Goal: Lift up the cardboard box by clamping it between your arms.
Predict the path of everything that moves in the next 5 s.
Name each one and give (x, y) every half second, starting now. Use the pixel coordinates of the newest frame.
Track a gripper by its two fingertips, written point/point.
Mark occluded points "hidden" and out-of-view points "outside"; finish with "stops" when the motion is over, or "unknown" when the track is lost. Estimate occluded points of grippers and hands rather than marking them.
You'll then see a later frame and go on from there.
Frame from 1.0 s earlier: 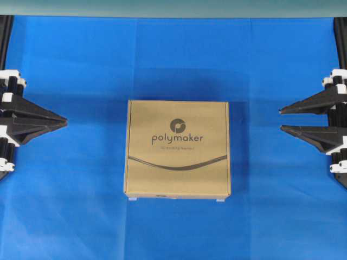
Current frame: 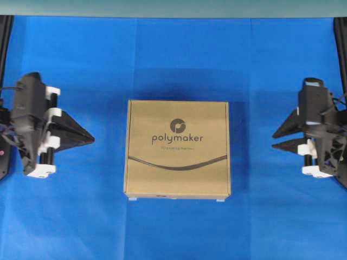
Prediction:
brown Polymaker cardboard box: (178, 149) (178, 149) (178, 149) (178, 149) (178, 149) (177, 148) (176, 147) (177, 137) (180, 122) (180, 115) (179, 114)
left gripper: (94, 139)/(94, 141) (102, 133)/(102, 154) (109, 128)/(109, 167) (119, 129)/(117, 168) (126, 130)/(124, 168) (129, 129)/(127, 168) (126, 126)/(124, 166) (121, 113)/(118, 157) (114, 90)/(111, 144) (109, 80)/(106, 137) (108, 79)/(105, 136)
right gripper: (272, 136)/(272, 146) (267, 131)/(266, 154) (261, 125)/(260, 161) (247, 127)/(247, 164) (234, 128)/(235, 165) (226, 128)/(227, 165) (226, 126)/(227, 164) (235, 109)/(236, 153) (247, 89)/(249, 140) (252, 78)/(254, 132) (252, 76)/(255, 131)

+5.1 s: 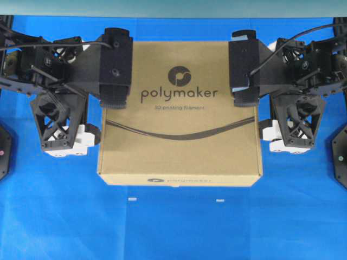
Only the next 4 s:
brown Polymaker cardboard box: (179, 114) (179, 129) (177, 142) (179, 146) (179, 148) stops
left gripper: (108, 79)/(105, 136) (118, 100)/(114, 150) (124, 118)/(122, 162) (130, 123)/(128, 165) (131, 128)/(130, 167) (131, 126)/(130, 164) (123, 122)/(123, 160) (110, 118)/(111, 156) (99, 115)/(102, 154)
right gripper: (252, 76)/(255, 131) (243, 97)/(245, 145) (231, 116)/(232, 158) (230, 123)/(230, 162) (228, 128)/(229, 165) (229, 130)/(228, 167) (237, 129)/(236, 165) (251, 129)/(250, 160) (262, 129)/(261, 155)

